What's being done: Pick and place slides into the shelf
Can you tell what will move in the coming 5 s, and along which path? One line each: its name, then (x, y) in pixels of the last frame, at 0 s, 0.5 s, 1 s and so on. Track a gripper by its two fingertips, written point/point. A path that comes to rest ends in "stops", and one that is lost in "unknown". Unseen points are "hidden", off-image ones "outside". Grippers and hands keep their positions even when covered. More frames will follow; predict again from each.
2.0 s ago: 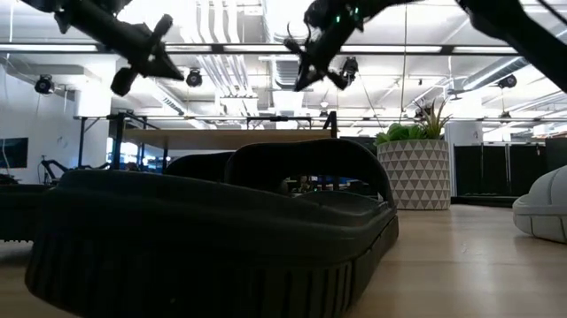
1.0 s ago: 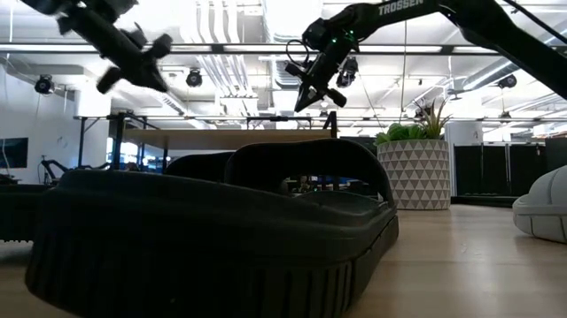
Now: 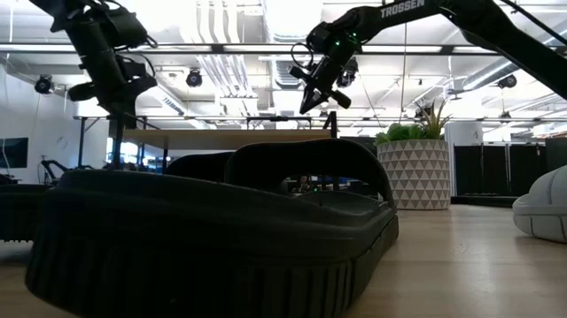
wooden shelf with black metal frame: (224, 159) (234, 159) (239, 159) (245, 159) stops
robot's left gripper: (131, 124)/(131, 124) (139, 135)/(139, 135) (144, 130)/(144, 130) (148, 130)/(148, 130) (123, 112)/(123, 112) (121, 73)/(121, 73) (85, 42)/(85, 42) (176, 5)/(176, 5) outside outside outside
robot's right gripper: (300, 113)/(300, 113) (300, 113)/(300, 113) (300, 113)/(300, 113) (301, 109)/(301, 109) (303, 88)/(303, 88) (299, 63)/(300, 63) (333, 43)/(334, 43) outside outside outside outside

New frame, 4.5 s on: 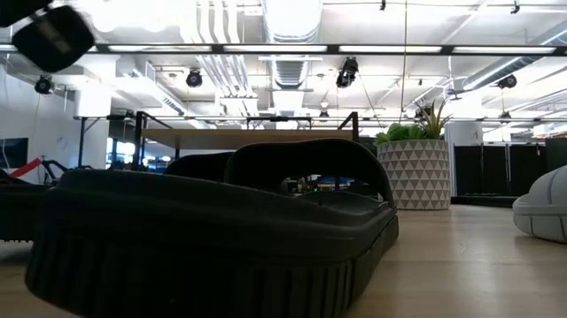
black slide sandal: (133, 203) (133, 203) (133, 203) (162, 200) (192, 196) (215, 193) stops
robot's left gripper: outside outside outside (163, 223)/(163, 223) (144, 103)/(144, 103) (140, 32)/(140, 31) (72, 94)/(62, 83) (70, 120)/(61, 120) (78, 114)/(70, 116) stops
robot's right gripper: outside outside outside outside outside outside (290, 75)/(316, 83) (246, 140)/(268, 138) (242, 177)/(259, 160) (255, 164)/(274, 149) (274, 193)/(291, 176)

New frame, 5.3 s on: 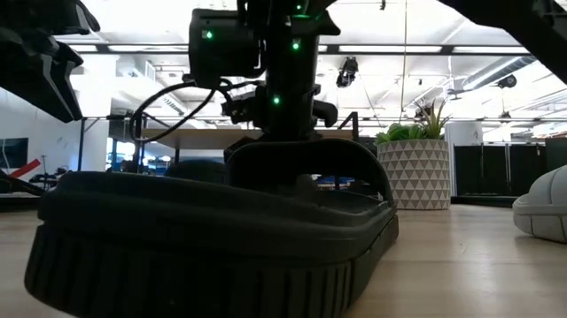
black slide sandal: (241, 190) (217, 89) (242, 73) (253, 95) (256, 107) (258, 120) (256, 120) stops
robot's left gripper: (77, 114)/(69, 115) (77, 113)/(69, 114) (81, 105)/(77, 101) (93, 105)/(87, 101) (89, 108)/(83, 103) (88, 108)/(83, 104) (88, 110)/(82, 106) (88, 110)/(82, 106) (88, 110)/(82, 105) (85, 111)/(78, 106) (85, 112)/(78, 108)
robot's right gripper: (280, 190)/(290, 181) (252, 104)/(252, 104) (257, 73)/(257, 73) (259, 91)/(259, 91) (259, 114)/(259, 114) (264, 119)/(264, 118) (261, 122)/(263, 117) (263, 115)/(266, 105) (290, 44)/(300, 41) (319, 88)/(327, 81) (290, 105)/(307, 102)

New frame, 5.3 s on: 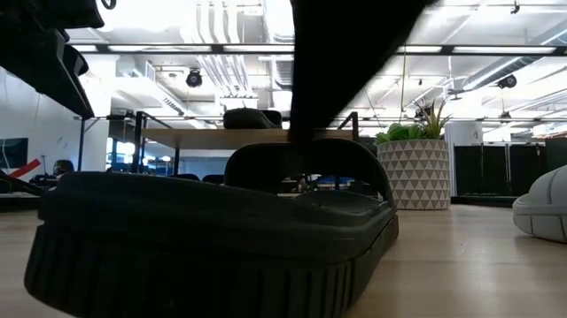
black slide sandal: (217, 231) (260, 220) (303, 209) (321, 204) (321, 203) (321, 203) (321, 203) (321, 204) (319, 182) (317, 151) (314, 121)
robot's left gripper: (88, 111)/(82, 107) (91, 111)/(85, 107) (91, 111)/(85, 107) (91, 111)/(85, 107) (99, 115)/(94, 113) (92, 147)/(86, 147) (94, 157)/(88, 160) (94, 159)/(88, 163) (95, 157)/(88, 160) (97, 155)/(91, 157) (101, 152)/(95, 153)
robot's right gripper: (298, 140)/(315, 130) (298, 167)/(313, 147) (319, 141)/(320, 140) (311, 48)/(311, 48) (314, 62)/(322, 59) (315, 138)/(325, 119) (323, 173)/(334, 151) (337, 199)/(347, 175) (340, 181)/(341, 180) (317, 87)/(317, 87) (311, 77)/(311, 77)

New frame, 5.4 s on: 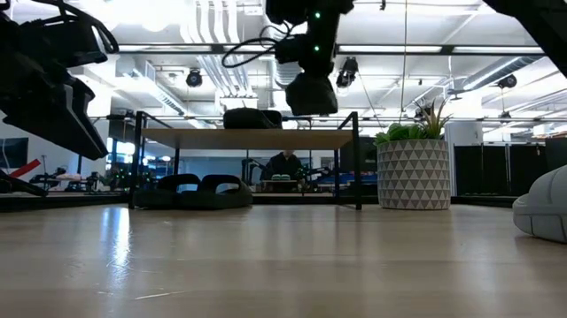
black slide sandal: (311, 96) (311, 106) (311, 116) (309, 118) stops
robot's right gripper: (310, 98)/(310, 98) (309, 125)/(309, 125) (310, 121)/(310, 121) (305, 125)/(305, 125) (305, 129)/(308, 123) (301, 115)/(304, 109) (321, 78)/(324, 74) (451, 4)/(439, 14) outside outside outside

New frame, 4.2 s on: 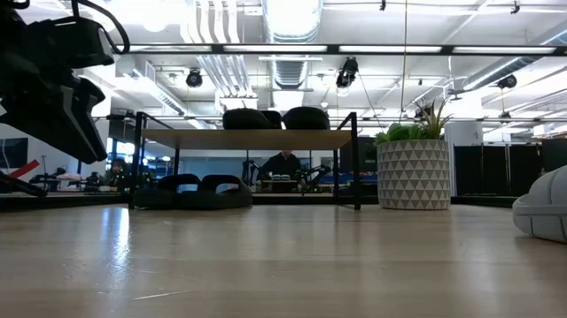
white slide sandal: (556, 206) (555, 206) (553, 206) (531, 186) (381, 133) (321, 163) (260, 193) (260, 190) (262, 188) (255, 183) (254, 193)
robot's right gripper: outside outside outside (540, 170)/(538, 169) (327, 144)/(326, 143) (264, 159)/(264, 158) (262, 173)/(263, 173) (269, 174)/(269, 173) (259, 169)/(264, 161) (254, 166)/(259, 157) (260, 172)/(267, 157)

